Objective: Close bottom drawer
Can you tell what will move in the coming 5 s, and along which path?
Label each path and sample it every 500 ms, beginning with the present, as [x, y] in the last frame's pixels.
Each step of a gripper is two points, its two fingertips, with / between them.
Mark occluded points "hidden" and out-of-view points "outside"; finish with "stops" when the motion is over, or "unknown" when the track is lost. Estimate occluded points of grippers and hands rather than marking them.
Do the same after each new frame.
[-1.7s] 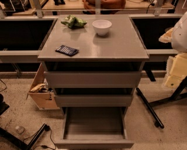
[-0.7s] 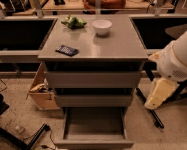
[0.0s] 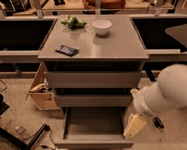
robot gripper with yellow fingers: [131, 91]/[126, 136] [126, 101]/[120, 141] [124, 104]/[117, 141] [122, 105]/[115, 142] [114, 117]/[109, 145] [108, 129]/[105, 145] [109, 130]/[105, 145] [109, 131]/[106, 144] [108, 136]/[105, 147] [108, 143]/[104, 149] [109, 148]/[107, 149]

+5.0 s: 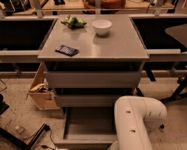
grey bottom drawer: [94, 127] [94, 125] [94, 120] [94, 115] [94, 110] [94, 107] [94, 106] [94, 106] [94, 106] [94, 105] [94, 104]
robot gripper with yellow fingers: [109, 148]/[107, 149] [107, 145]/[105, 148] [104, 139]/[103, 143] [101, 131]/[100, 135] [99, 124]/[97, 128] [97, 121]/[97, 124] [97, 119]/[97, 123] [97, 119]/[97, 123] [97, 118]/[97, 125] [98, 114]/[96, 130] [100, 115]/[97, 130]

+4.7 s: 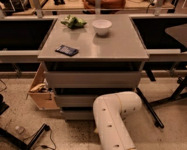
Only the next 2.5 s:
robot gripper with yellow fingers: [99, 113]/[95, 132] [101, 116]/[98, 129] [102, 118]/[101, 126] [106, 119]/[105, 122] [115, 115]/[113, 117] [121, 111]/[118, 114]

